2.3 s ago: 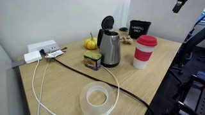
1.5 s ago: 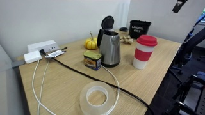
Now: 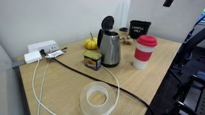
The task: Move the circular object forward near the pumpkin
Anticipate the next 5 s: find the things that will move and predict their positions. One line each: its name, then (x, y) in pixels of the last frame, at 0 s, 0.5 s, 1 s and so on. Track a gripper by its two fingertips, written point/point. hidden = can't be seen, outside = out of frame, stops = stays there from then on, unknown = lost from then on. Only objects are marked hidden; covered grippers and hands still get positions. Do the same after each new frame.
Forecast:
gripper: (165, 6)/(167, 6) (156, 2)/(160, 4) (156, 2)/(160, 3) (144, 1)/(155, 4) (130, 6)/(147, 10) (130, 5)/(147, 9) (112, 15)/(131, 22) (87, 37)/(101, 49) (84, 58)/(100, 73) (83, 59)/(99, 73) (86, 68)/(101, 84)

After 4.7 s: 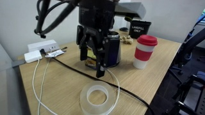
clear tape roll: (97, 99) (97, 99) (97, 99) (97, 99) (98, 99) (98, 99) (96, 99) (84, 87) (69, 71) (61, 56) (64, 48)
gripper: (84, 60)/(99, 75) (87, 76)/(99, 93) (89, 81)/(100, 97) (89, 83)/(98, 96) (88, 86)/(95, 96) (89, 87)/(93, 92) (89, 87)/(93, 92) (78, 72)/(81, 77) (67, 56)/(68, 61) (59, 38)/(60, 43) (59, 41)/(60, 46)

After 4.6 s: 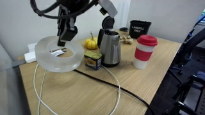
clear tape roll: (60, 54) (66, 47) (72, 40) (71, 42) (71, 45) (74, 52) stops
gripper: (59, 39)/(60, 45) (59, 41)/(61, 46) (74, 31)/(74, 34) (74, 30)/(73, 33) (76, 38)/(74, 41) (77, 40)/(74, 45) (75, 34)/(70, 43) (68, 28)/(62, 38) (64, 13)/(56, 24) outside/(61, 1) outside

